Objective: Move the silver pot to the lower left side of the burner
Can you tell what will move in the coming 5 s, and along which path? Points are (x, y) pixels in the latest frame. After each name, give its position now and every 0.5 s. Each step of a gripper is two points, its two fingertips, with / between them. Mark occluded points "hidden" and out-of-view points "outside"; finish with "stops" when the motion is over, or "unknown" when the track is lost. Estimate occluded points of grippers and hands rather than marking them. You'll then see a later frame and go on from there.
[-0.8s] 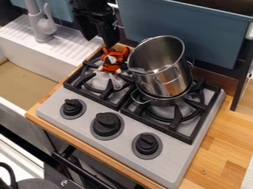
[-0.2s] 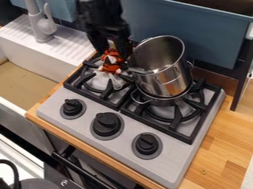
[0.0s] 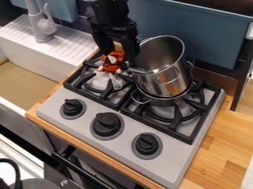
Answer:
tall silver pot: (160, 66) (160, 66) (160, 66) (160, 66) (161, 66) (160, 66) (150, 55) (139, 44) (108, 41) (80, 52) (83, 69)
grey spatula with green handle: (146, 73) (146, 73) (146, 73) (147, 73) (148, 73) (145, 70) (134, 57) (123, 44) (89, 40) (62, 51) (69, 71)
black robot gripper: (108, 54)/(132, 60) (114, 48)/(139, 54) (120, 54)/(144, 59) (124, 59)/(144, 64) (128, 64)/(134, 66) (130, 56)/(135, 58) (120, 44)/(125, 46) (110, 33)/(116, 34) (78, 28)/(84, 30) (53, 39)/(60, 40) (59, 57)/(65, 58)

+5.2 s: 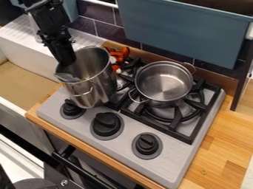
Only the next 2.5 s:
tall silver pot: (87, 77) (94, 82) stops
grey spatula with green handle: (74, 79) (79, 84) stops
black robot gripper: (63, 64)/(69, 65) (68, 69)/(74, 70) (66, 67)/(77, 68) (64, 61)/(80, 62) (61, 53)/(79, 55) (58, 46)/(77, 47)

